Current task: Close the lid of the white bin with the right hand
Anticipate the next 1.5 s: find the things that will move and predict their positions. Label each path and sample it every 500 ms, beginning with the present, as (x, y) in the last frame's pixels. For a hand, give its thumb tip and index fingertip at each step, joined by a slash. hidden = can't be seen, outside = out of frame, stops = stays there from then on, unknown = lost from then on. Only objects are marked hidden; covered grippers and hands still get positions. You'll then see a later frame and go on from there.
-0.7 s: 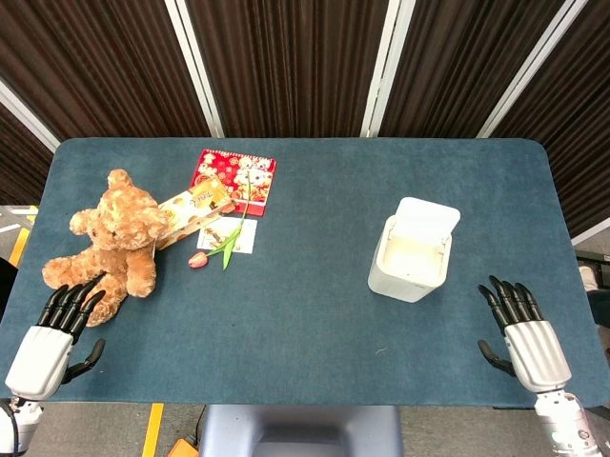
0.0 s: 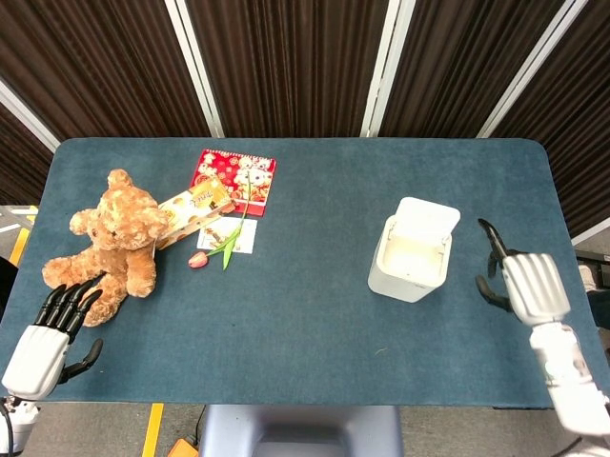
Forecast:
white bin lid: (425, 221) (424, 222) (421, 229) (417, 244)
right robot hand: (478, 277)/(479, 220) (457, 244)/(451, 194) (442, 256)/(432, 216) (442, 290)/(420, 250)

